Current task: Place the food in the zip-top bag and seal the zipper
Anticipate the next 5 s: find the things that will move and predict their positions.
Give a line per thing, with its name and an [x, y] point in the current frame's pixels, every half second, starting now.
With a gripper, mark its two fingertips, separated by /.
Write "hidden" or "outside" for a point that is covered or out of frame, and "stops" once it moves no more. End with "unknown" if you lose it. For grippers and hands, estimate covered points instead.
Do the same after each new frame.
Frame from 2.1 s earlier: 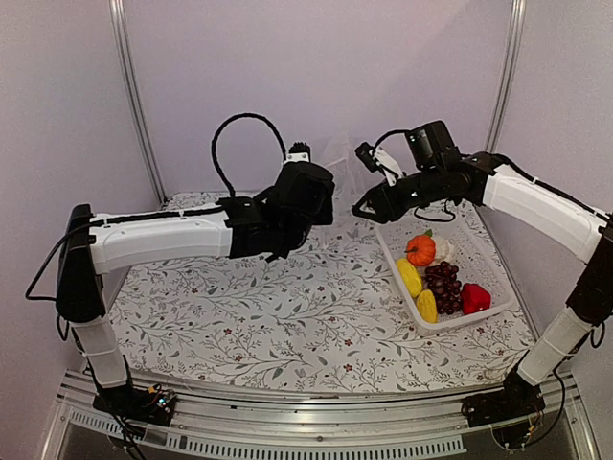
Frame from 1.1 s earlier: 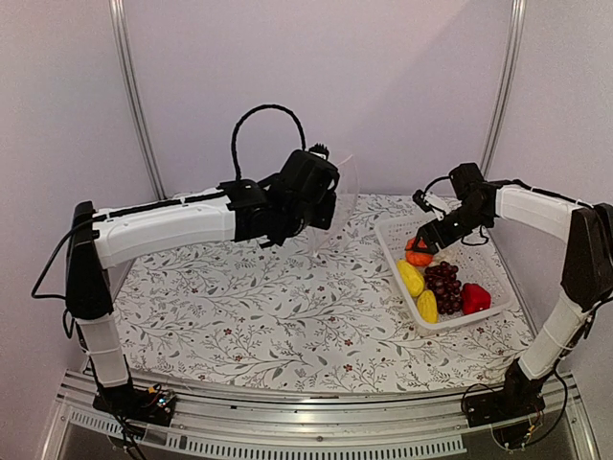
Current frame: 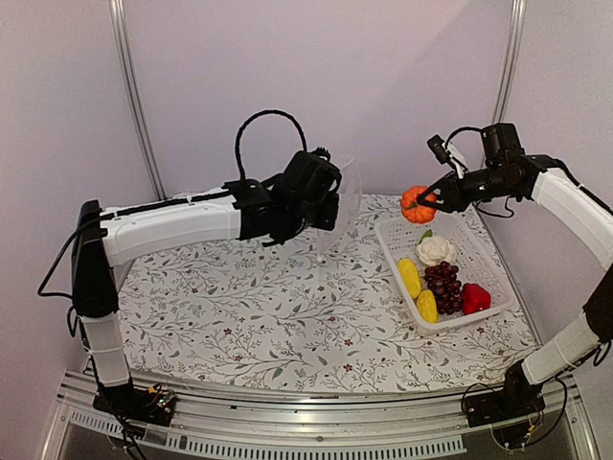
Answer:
clear zip-top bag: [326, 208] [325, 204] [322, 206] [317, 208] [318, 210] [323, 207] [299, 201] [288, 204] [289, 203] [304, 202] [302, 204]
small orange pumpkin: [419, 204] [386, 189] [362, 192] [347, 197] [336, 212] [323, 228] [280, 228] [264, 240] [264, 240] [284, 241] [284, 242]
robot's left gripper: [321, 202]/[321, 202] [327, 195]/[327, 195] [329, 195]/[329, 195] [331, 198]/[331, 198] [328, 199]/[328, 199] [321, 195]/[321, 195] [286, 178]/[286, 178] [282, 182]/[282, 182] [282, 185]/[282, 185] [287, 184]/[287, 184] [291, 189]/[291, 189]
robot's right gripper: [418, 201]/[424, 196] [385, 177]/[386, 171] [359, 188]/[363, 185] [345, 190]/[352, 188] [331, 197]/[347, 190] [363, 165]/[378, 157] [413, 199]/[429, 191] [434, 249]/[448, 240] [422, 254]/[433, 248] [410, 267]/[421, 262] [403, 274]/[415, 269]

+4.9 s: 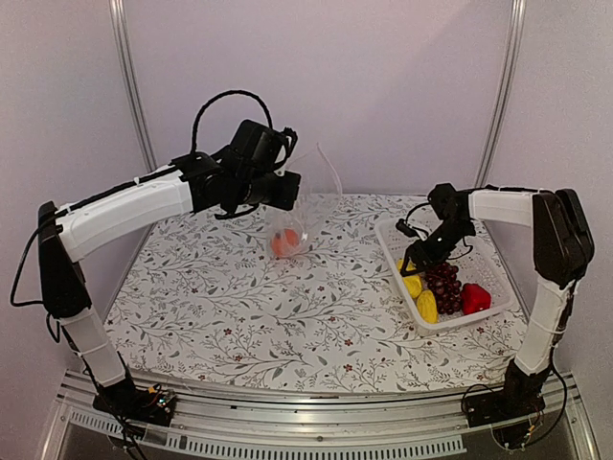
clear zip-top bag: [303, 204] [300, 203] [301, 206] [302, 207] [302, 207] [303, 208] [304, 210] [307, 213] [307, 213] [306, 215] [303, 219]
small orange pumpkin: [284, 242] [284, 242] [282, 242] [282, 242] [282, 242] [282, 242] [283, 243] [285, 243] [291, 245] [289, 253] [277, 264]
yellow squash: [409, 278] [409, 275] [407, 263] [408, 260] [406, 257] [410, 238] [385, 208] [354, 178] [335, 171] [316, 208] [296, 252]
robot's left gripper: [291, 188]/[291, 188] [294, 192]/[294, 192] [297, 196]/[297, 196] [297, 197]/[297, 197] [297, 197]/[297, 197] [298, 197]/[298, 197] [299, 198]/[299, 198] [304, 198]/[304, 198] [307, 197]/[307, 197] [307, 190]/[307, 190] [306, 190]/[306, 190]
robot's right gripper: [403, 274]/[416, 269] [404, 269]/[413, 266] [411, 249]/[419, 245] [404, 256]/[419, 250] [397, 261]/[413, 255] [403, 246]/[416, 241] [394, 185]/[403, 181] [356, 170]/[358, 164] [333, 178]/[333, 170] [328, 196]/[328, 185] [328, 198]/[328, 185]

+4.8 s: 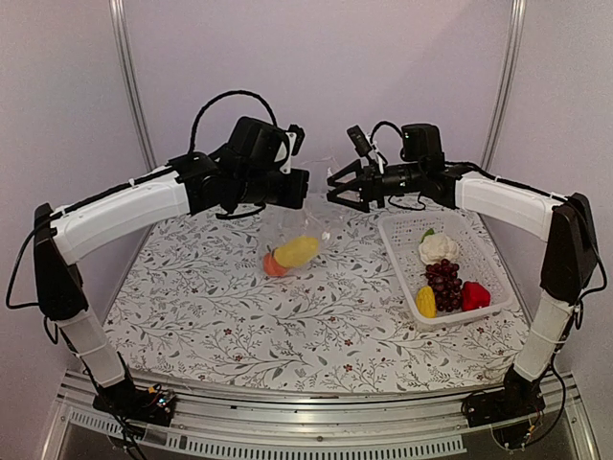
white cauliflower: [439, 248] [439, 248] [439, 248] [439, 248] [436, 248] [432, 247] [428, 246] [427, 245] [425, 243] [424, 243] [417, 245]
red bell pepper: [475, 296] [475, 296] [475, 296] [475, 296] [474, 295] [472, 293] [471, 292] [470, 289] [469, 286] stops
white plastic basket: [444, 268] [444, 268] [444, 268] [444, 268] [443, 268] [442, 266] [439, 265] [438, 263] [436, 262] stops
bunch of purple grapes: [444, 285] [444, 285] [444, 285] [444, 285] [443, 284] [440, 283] [438, 281] [437, 280] [436, 278] stops
robot's right gripper: [328, 198]/[328, 184] [335, 198]/[334, 185] [377, 195]/[381, 181] [424, 231]/[438, 223] [447, 243]/[461, 237] [445, 248]/[459, 242] [428, 248]/[446, 240] [419, 245]/[441, 238] [422, 228]/[442, 221] [433, 229]/[449, 222] [422, 238]/[442, 225]

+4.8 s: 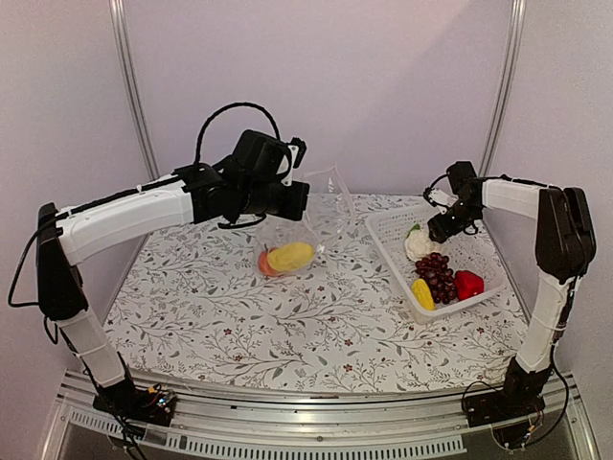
clear zip-top bag: [305, 223] [305, 223] [305, 223] [305, 223] [305, 223] [305, 223] [305, 223] [305, 224] [306, 227] [305, 234] [295, 239]
small orange pumpkin: [272, 263] [272, 263] [271, 262] [271, 262] [271, 262] [271, 261] [271, 261] [270, 259] [271, 260] [270, 260] [262, 254]
yellow squash: [290, 257] [290, 257] [289, 257] [289, 257] [289, 257] [290, 256] [290, 256] [291, 255] [293, 256] [289, 258] [273, 256]
white cauliflower: [422, 244] [406, 245] [399, 245] [401, 234] [407, 184] [364, 177] [346, 200] [338, 205] [333, 210] [314, 237] [295, 250]
red bell pepper: [468, 285] [458, 284] stops
white plastic basket: [435, 261] [423, 262] stops
bunch of purple grapes: [436, 277] [424, 278] stops
robot's left gripper: [304, 199]/[304, 199] [305, 200]/[305, 200] [305, 200]/[305, 200] [304, 200]/[304, 200] [305, 200]/[305, 200] [306, 200]/[306, 200] [307, 199]/[307, 199] [309, 200]/[309, 200] [315, 203]/[315, 203] [318, 202]/[318, 202] [285, 182]/[285, 182]
robot's right gripper: [431, 238]/[448, 228] [411, 240]/[431, 228] [396, 244]/[412, 239] [404, 240]/[413, 238] [410, 187]/[416, 184] [370, 182]/[371, 178] [348, 203]/[351, 201] [340, 210]/[346, 209] [333, 210]/[341, 211] [318, 205]/[335, 206] [343, 165]/[361, 154]

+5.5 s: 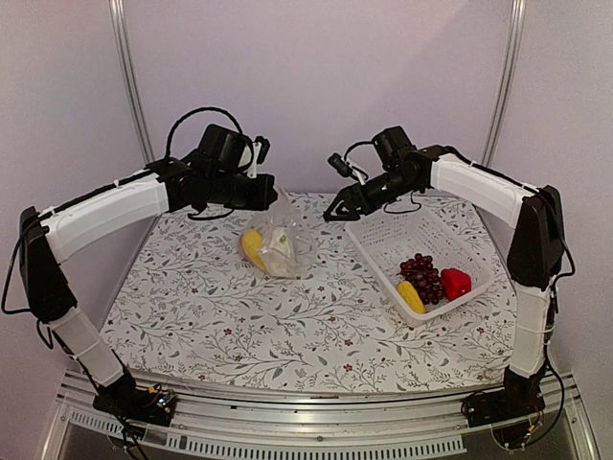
clear zip-top bag: [278, 240] [277, 240] [277, 239] [293, 228] [315, 228] [317, 226] stops
small orange pumpkin: [252, 245] [251, 244] [251, 244] [279, 262] [303, 277] stops
yellow squash: [257, 251] [256, 250] [256, 250] [285, 251] [313, 261] [315, 263] stops
white cauliflower: [279, 252] [278, 254] [279, 253] [292, 244] [313, 240] [318, 241] [319, 241] stops
robot's left gripper: [275, 197]/[275, 197] [280, 200]/[280, 200] [277, 212]/[285, 212] [270, 206]/[270, 206] [290, 202]/[299, 205] [288, 193]/[291, 194] [294, 188]/[294, 188] stops
robot's right gripper: [325, 218]/[336, 213] [302, 248]/[312, 244] [308, 248]/[308, 248] [316, 213]/[316, 213] [338, 192]/[338, 192] [337, 196]/[337, 196] [336, 201]/[337, 201] [336, 202]/[337, 202] [336, 201]/[339, 202] [372, 178]/[380, 178] [415, 224]/[427, 216]

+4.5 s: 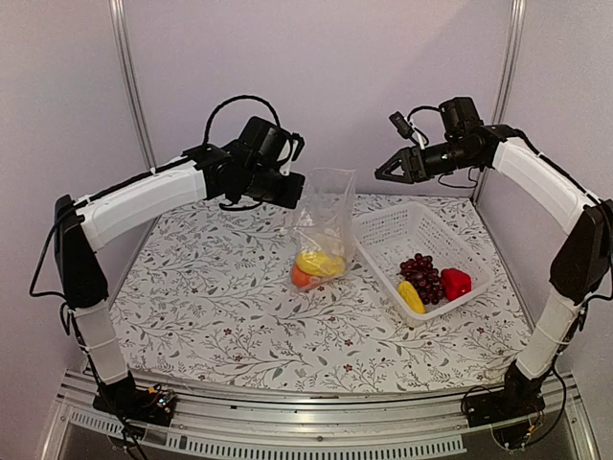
red bell pepper: [456, 284] [456, 284] [456, 284] [456, 284] [455, 282] [448, 258] [431, 187] [397, 151] [362, 159] [334, 182] [325, 197]
robot's right gripper: [377, 176]/[386, 176] [416, 230]/[428, 221] [440, 268]/[453, 254] [449, 285]/[465, 268] [450, 295]/[466, 280] [449, 270]/[464, 258] [431, 196]/[444, 187] [402, 160]/[409, 151] [358, 174]/[359, 160] [339, 198]/[344, 184] [327, 214]/[338, 194]

